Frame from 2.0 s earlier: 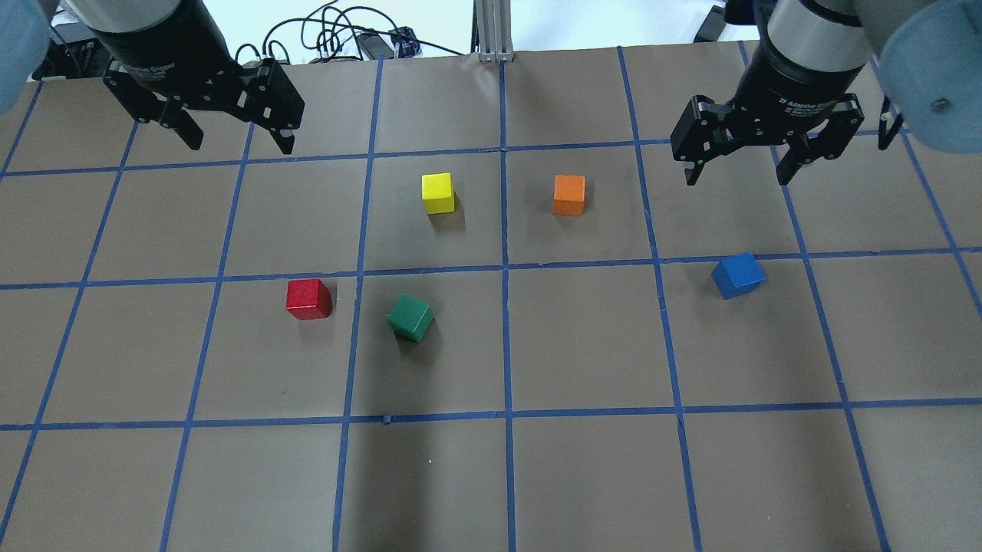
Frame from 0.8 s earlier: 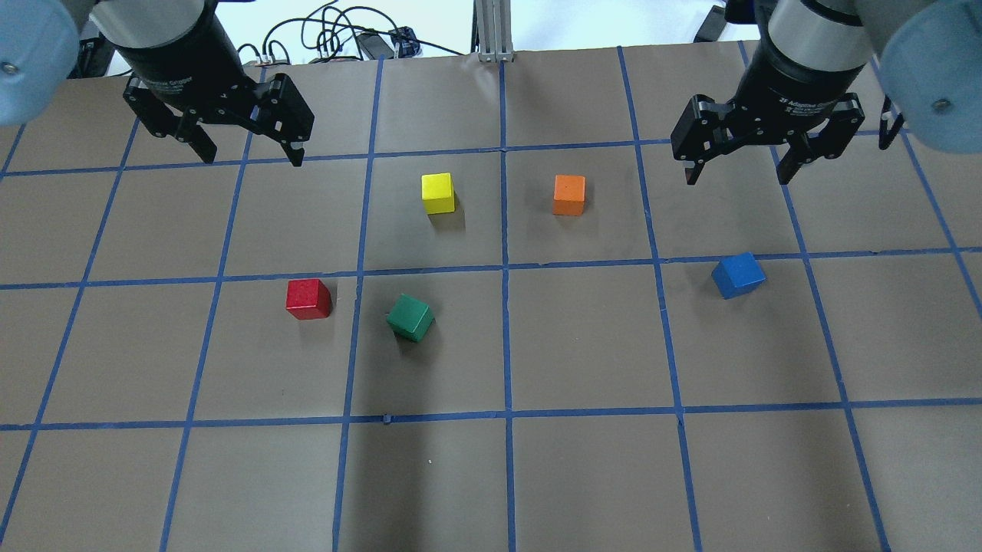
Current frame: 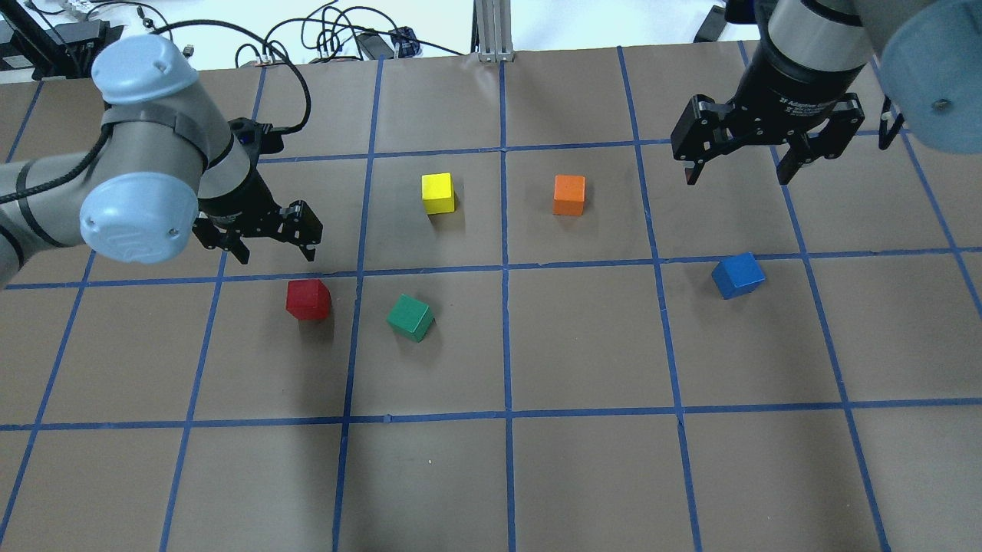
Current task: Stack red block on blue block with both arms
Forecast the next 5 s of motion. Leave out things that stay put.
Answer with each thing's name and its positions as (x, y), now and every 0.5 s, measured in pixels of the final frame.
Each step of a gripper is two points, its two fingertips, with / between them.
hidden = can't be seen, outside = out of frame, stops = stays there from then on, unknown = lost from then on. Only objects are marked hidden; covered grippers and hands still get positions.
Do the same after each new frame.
red block: (308, 299) (308, 299) (308, 299) (316, 267) (392, 236) (469, 244) (497, 255) stops
robot's left gripper: (249, 257)/(309, 254) (264, 292)/(319, 290) (281, 308)/(330, 306) (294, 282)/(325, 281) (373, 239)/(406, 237) (467, 252)/(498, 251) (482, 265)/(516, 264) (443, 239)/(498, 238) (309, 191)/(374, 187) (212, 170)/(295, 164) (218, 155)/(299, 149)
robot's right gripper: (692, 178)/(777, 178) (692, 177)/(777, 177) (692, 177)/(777, 177) (692, 176)/(777, 176) (692, 177)/(776, 176) (692, 176)/(776, 175) (692, 174)/(777, 174) (693, 176)/(777, 176) (684, 184)/(766, 184) (656, 191)/(730, 191) (566, 194)/(630, 196)

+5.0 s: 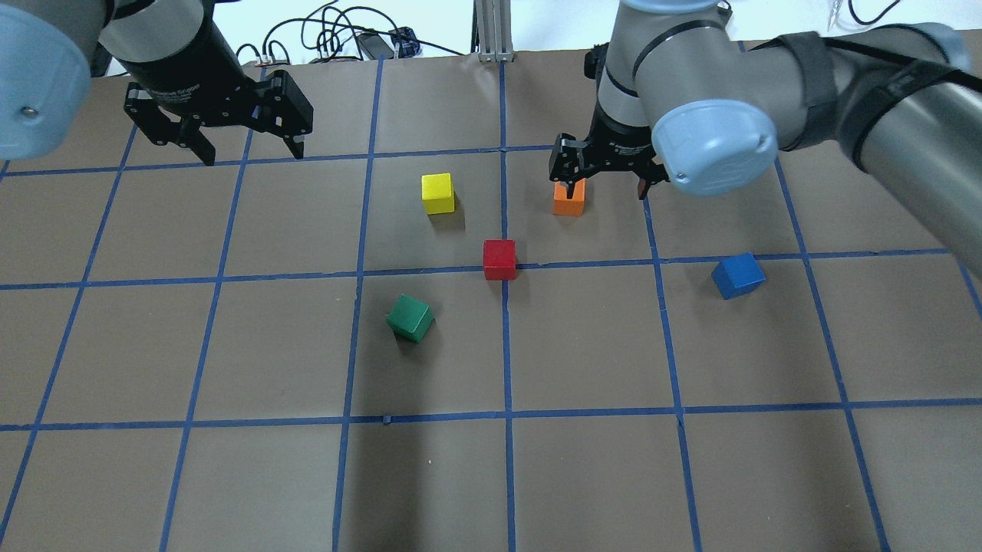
red block: (500, 259) (500, 259) (500, 259) (500, 259) (500, 259) (511, 251) (571, 208) (668, 193) (743, 223) (762, 248) (758, 255)
robot's left gripper: (216, 157)/(298, 150) (222, 136)/(304, 132) (220, 129)/(302, 126) (212, 126)/(294, 122) (218, 135)/(300, 132) (220, 156)/(301, 154) (222, 158)/(304, 155) stops
robot's right gripper: (574, 192)/(639, 193) (510, 223)/(569, 223) (487, 243)/(542, 243) (479, 251)/(532, 251) (477, 257)/(527, 258) (487, 257)/(519, 257) (540, 212)/(576, 214) (652, 195)/(691, 194) (729, 227)/(764, 220) (744, 255)/(777, 248) (741, 259)/(774, 252)

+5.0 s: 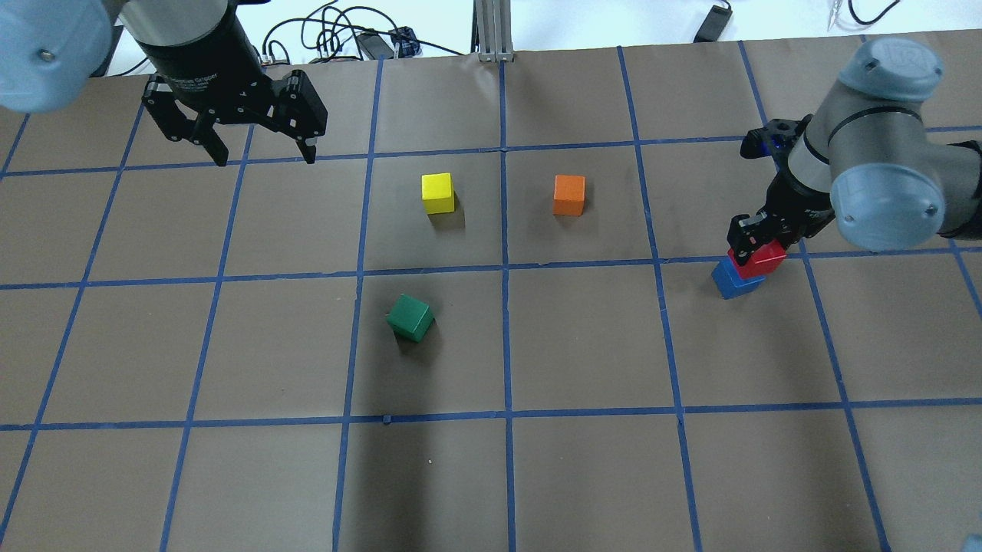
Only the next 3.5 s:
robot's right gripper: (741, 258)/(774, 251) (739, 260)/(771, 253) (736, 263)/(767, 256) (731, 264)/(774, 254) (738, 240)/(795, 227) (751, 193)/(819, 183) (719, 191)/(796, 184) (682, 196)/(762, 193)

